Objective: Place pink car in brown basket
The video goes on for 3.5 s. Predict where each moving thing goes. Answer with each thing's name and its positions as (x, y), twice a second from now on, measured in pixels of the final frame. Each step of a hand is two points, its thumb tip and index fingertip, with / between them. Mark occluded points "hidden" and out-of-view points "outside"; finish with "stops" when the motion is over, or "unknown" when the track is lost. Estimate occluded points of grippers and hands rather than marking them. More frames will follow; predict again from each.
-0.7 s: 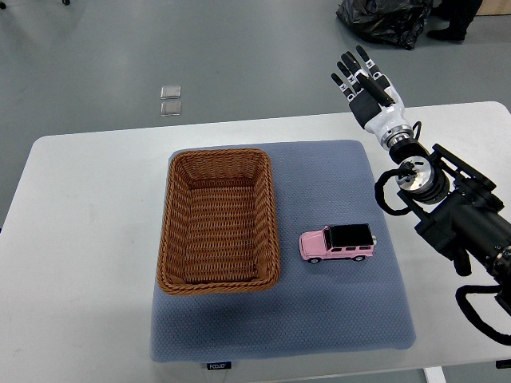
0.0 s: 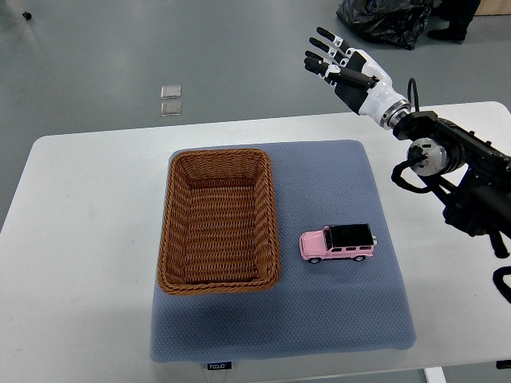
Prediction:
pink toy car: (338, 243) (338, 243) (338, 243) (336, 235) (328, 200) (319, 164) (231, 178) (218, 204)
white and black robot hand: (327, 71)/(319, 30) (337, 140)/(320, 97) (347, 210)/(321, 164) (353, 257)/(322, 210) (344, 218)/(320, 175) (335, 179)/(319, 141) (252, 188)/(228, 155) (239, 212)/(210, 183)

